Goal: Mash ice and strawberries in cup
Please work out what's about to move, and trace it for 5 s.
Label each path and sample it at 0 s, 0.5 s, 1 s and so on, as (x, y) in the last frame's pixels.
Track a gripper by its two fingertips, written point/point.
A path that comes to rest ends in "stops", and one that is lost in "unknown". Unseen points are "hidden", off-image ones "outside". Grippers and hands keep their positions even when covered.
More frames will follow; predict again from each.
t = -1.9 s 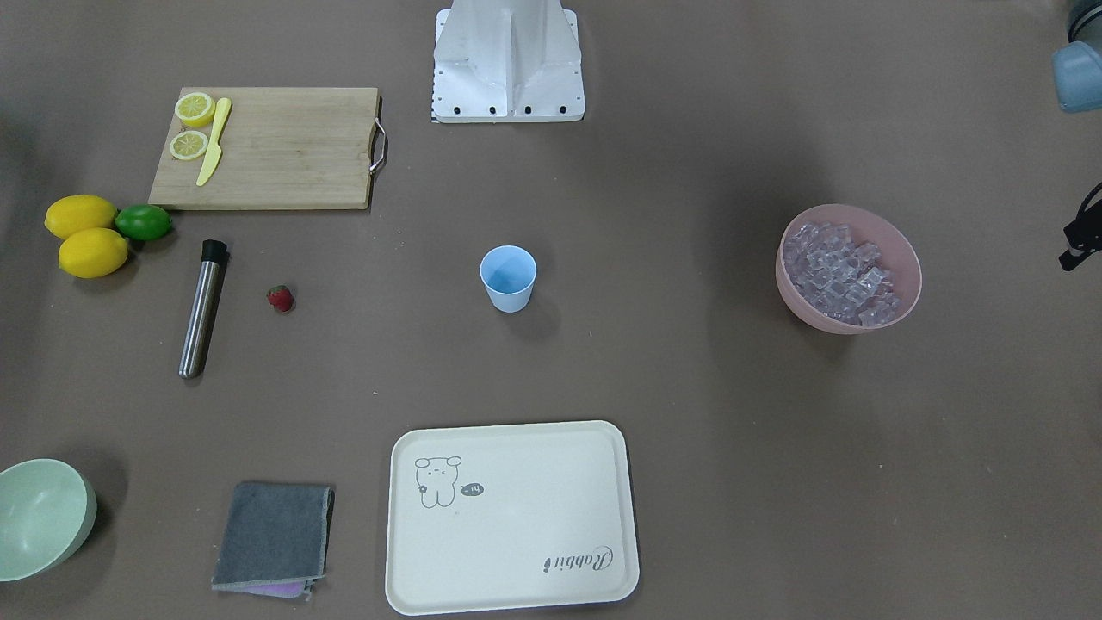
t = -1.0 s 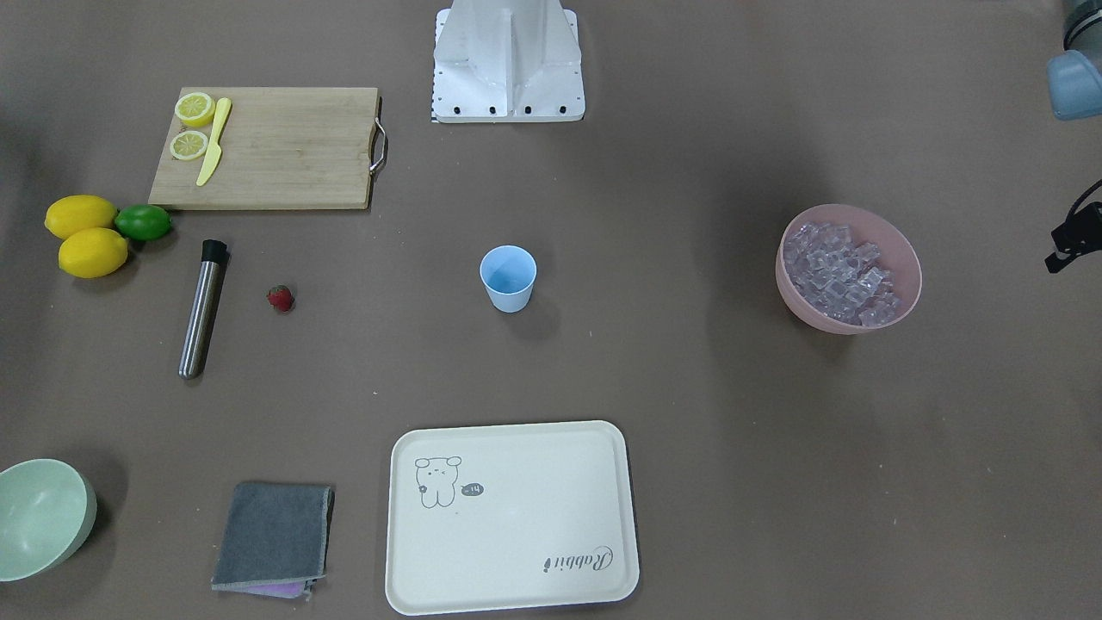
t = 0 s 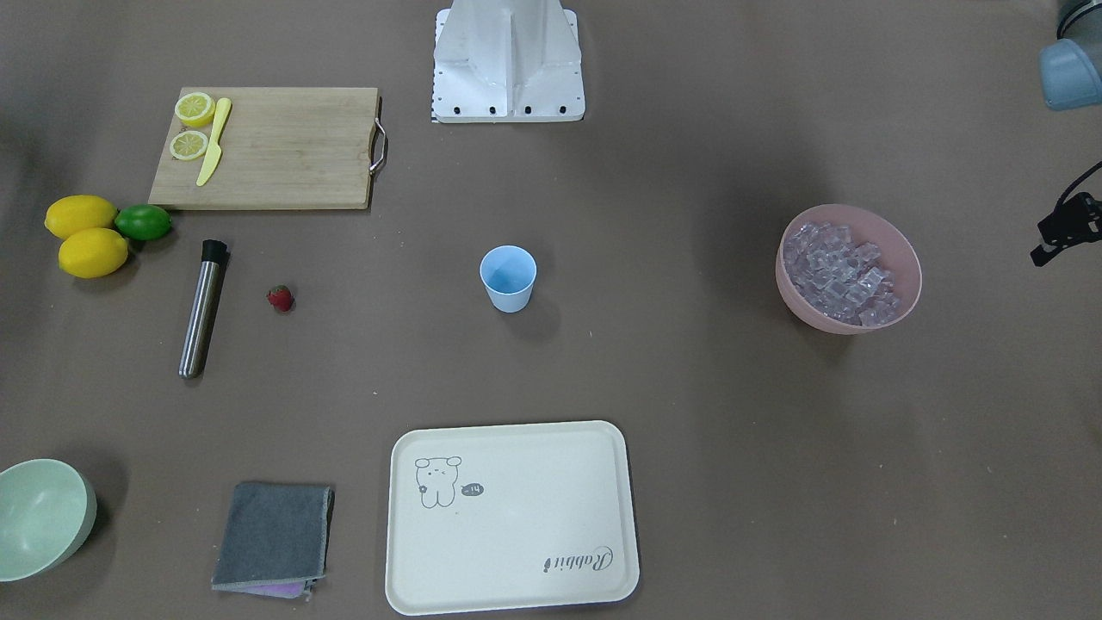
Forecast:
clear ice cube: (863, 288) (863, 288) (863, 288) (863, 288) (863, 288) (863, 288) (863, 288) (863, 288) (861, 287) (845, 278) (828, 269)
robot's left gripper: outside/(1038, 262) (1099, 258)/(1033, 254) (1096, 242)/(1031, 235) (1011, 261)/(952, 266) (929, 270)/(876, 287) (895, 274)/(846, 292) (899, 272)/(857, 287) (893, 273)/(857, 286) (886, 274)/(856, 285) (875, 278)/(862, 282) (855, 264)/(841, 268)

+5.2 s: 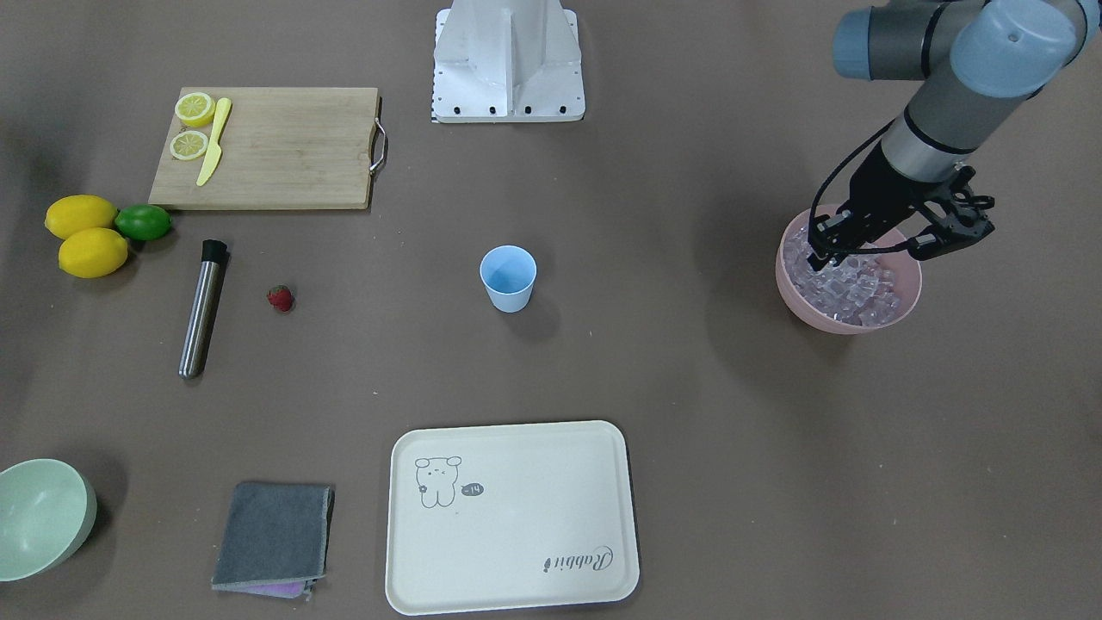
clear ice cube: (821, 265) (727, 258) (633, 251) (540, 245) hidden hidden hidden hidden hidden hidden hidden
robot's left gripper: (831, 262)/(817, 266) (697, 248)/(682, 251) (590, 242)/(574, 244) (546, 244)/(530, 245) (525, 250)/(507, 251) (556, 252)/(496, 257) (672, 266)/(610, 263) (817, 256)/(752, 245) (886, 264)/(823, 244) (890, 272)/(829, 253) (875, 274)/(815, 262)

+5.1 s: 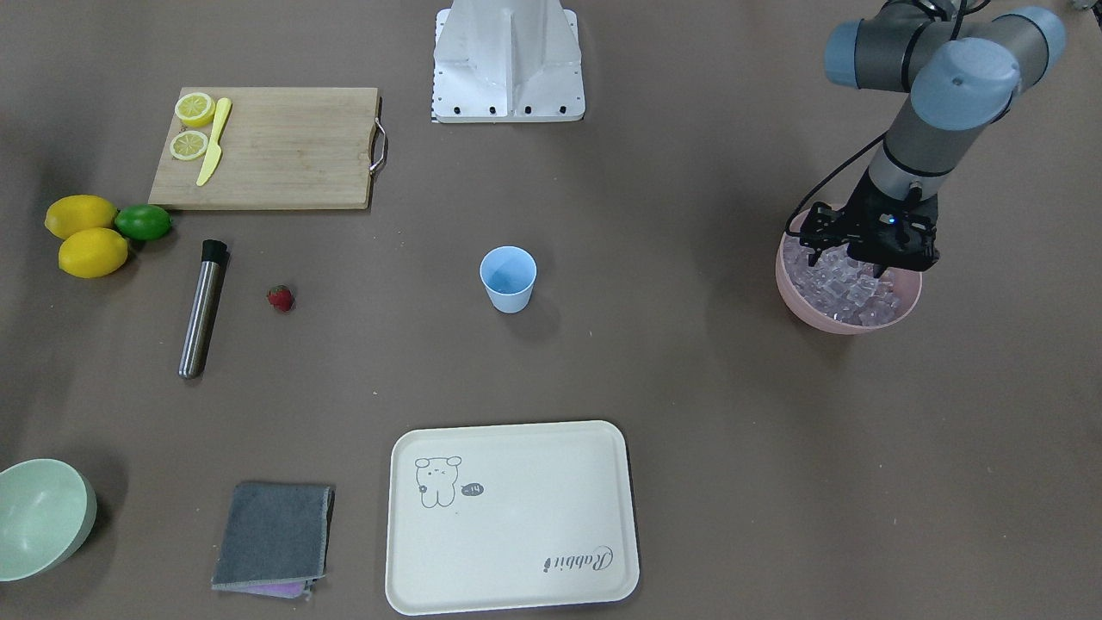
clear ice cube: (839, 269) (839, 269) (839, 269) (839, 269) (839, 269) (839, 269) (839, 269) (839, 269) (845, 263) (832, 259) (799, 256)
robot's left gripper: (873, 273)/(814, 262) (868, 270)/(812, 263) (866, 273)/(810, 268) (864, 269)/(807, 265) (874, 264)/(814, 263) (872, 262)/(813, 263) (868, 264)/(813, 267) (860, 266)/(817, 269) (852, 263)/(823, 265) (863, 254)/(834, 257) (832, 250)/(801, 252)

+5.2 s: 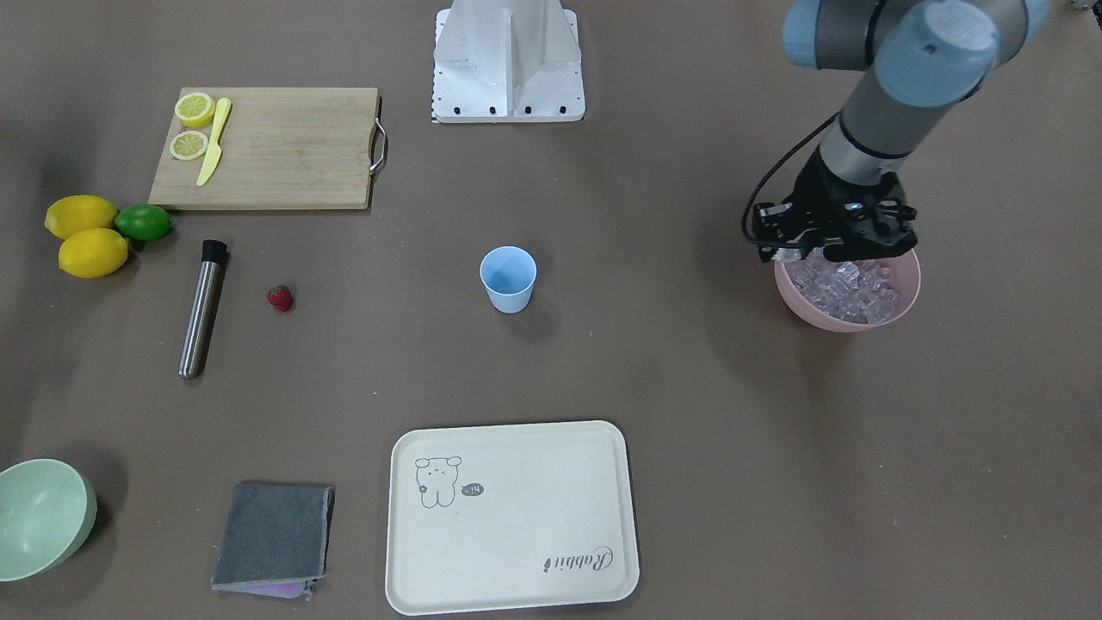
clear ice cube: (787, 255) (695, 259) (602, 263) (510, 267) (508, 272) stops
robot's left gripper: (794, 255)/(763, 257) (653, 254)/(623, 257) (562, 260)/(532, 262) (540, 262)/(509, 264) (536, 259)/(498, 260) (556, 260)/(493, 263) (652, 269)/(588, 266) (735, 282)/(670, 277) (829, 283)/(758, 277) (875, 286)/(800, 280) (878, 284)/(803, 278)
robot's right gripper: outside outside (35, 275)/outside (69, 269)/(1, 287) (80, 268)/(13, 287) (117, 276)/(50, 294) (249, 286)/(185, 299) (312, 276)/(254, 290) (321, 273)/(268, 286) (311, 284)/(261, 296) (300, 297)/(267, 305)

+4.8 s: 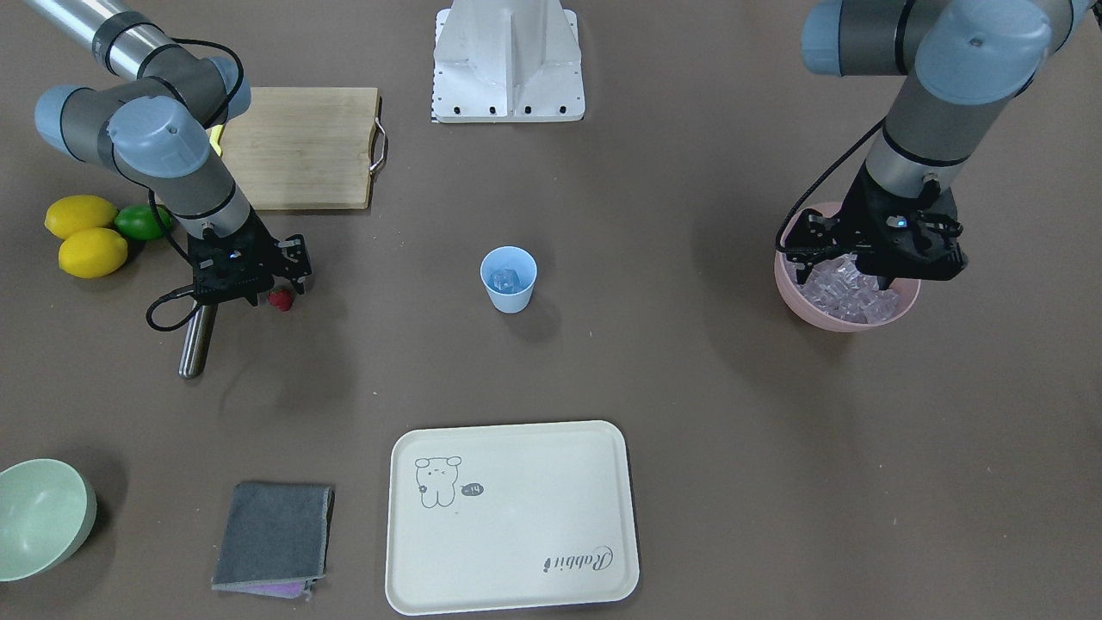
red strawberry: (279, 298) (287, 299) (319, 292) (393, 271) (467, 251) (503, 255) (516, 275) stops
robot's left gripper: (877, 285)/(802, 279) (879, 284)/(804, 278) (947, 286)/(869, 278) (1028, 273)/(951, 260) (1039, 267)/(962, 254) (1040, 268)/(964, 255) (1040, 269)/(963, 256) (1037, 274)/(960, 262) (1061, 273)/(984, 265) (1081, 267)/(1004, 258) (1099, 252)/(1019, 243)
robot's right gripper: (304, 292)/(258, 303) (293, 301)/(272, 307) (339, 296)/(318, 302) (441, 269)/(418, 275) (501, 250)/(479, 255) (521, 247)/(499, 253) (531, 258)/(504, 264) (531, 259)/(465, 271) (421, 251)/(352, 256) (281, 267)/(210, 265) (235, 310)/(167, 304)

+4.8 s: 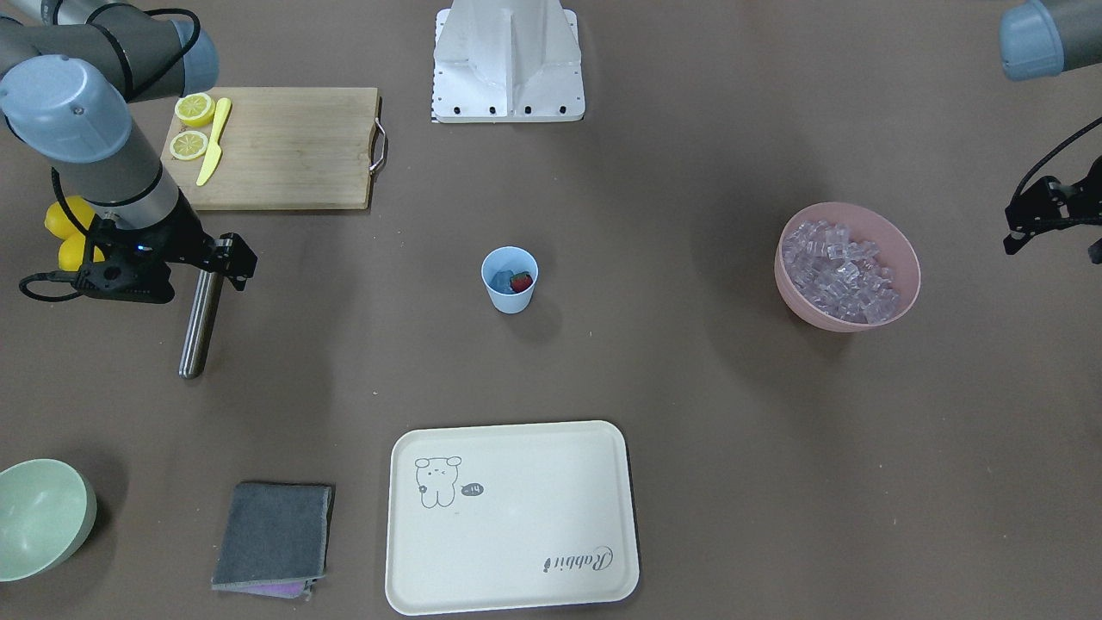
steel muddler with black tip: (203, 308) (201, 308) (199, 308) (200, 307) (217, 300) (274, 281) (331, 262) (389, 245) (446, 238) (480, 242) (493, 255)
robot's left gripper: (1090, 259)/(1011, 250) outside/(1024, 241) outside/(1025, 239) outside/(1025, 237) outside/(1025, 236) outside/(1023, 237) (1100, 250)/(1020, 240) (1098, 257)/(1017, 247) (1098, 266)/(1018, 257) stops
robot's right gripper: (244, 286)/(174, 280) (228, 333)/(164, 327) (214, 339)/(169, 335) (204, 339)/(185, 337) (213, 331)/(194, 329) (231, 305)/(211, 307) (301, 285)/(279, 290) (403, 262)/(381, 270) (458, 244)/(434, 255) (503, 252)/(478, 264) (514, 282)/(489, 292)

